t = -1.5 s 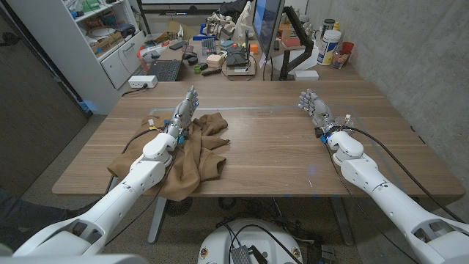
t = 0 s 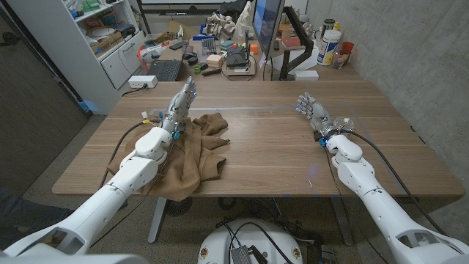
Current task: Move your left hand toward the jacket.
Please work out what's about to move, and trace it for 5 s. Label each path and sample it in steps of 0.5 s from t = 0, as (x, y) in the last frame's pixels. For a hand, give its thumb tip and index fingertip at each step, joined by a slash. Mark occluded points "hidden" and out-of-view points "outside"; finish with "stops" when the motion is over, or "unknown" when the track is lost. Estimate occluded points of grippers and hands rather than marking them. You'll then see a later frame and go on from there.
left robot hand: (191, 84)/(191, 77) (189, 81)/(187, 74) (186, 77)/(184, 72) (183, 75)/(181, 70) (179, 74)/(178, 69) (175, 74)/(174, 68) (169, 76)/(169, 70) (163, 77)/(165, 71) (159, 78)/(160, 73) (156, 78)/(157, 74) (155, 79)/(154, 76)

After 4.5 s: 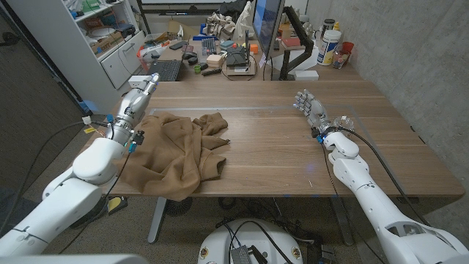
left robot hand: (156, 78)/(157, 74) (155, 79)/(154, 76) (155, 80)/(153, 76) (156, 81)/(152, 78) (157, 83)/(150, 80) (160, 86)/(152, 81) (166, 88)/(156, 82) (171, 89)/(161, 83) (176, 94)/(165, 86) (178, 100)/(166, 91) (179, 107)/(166, 96)

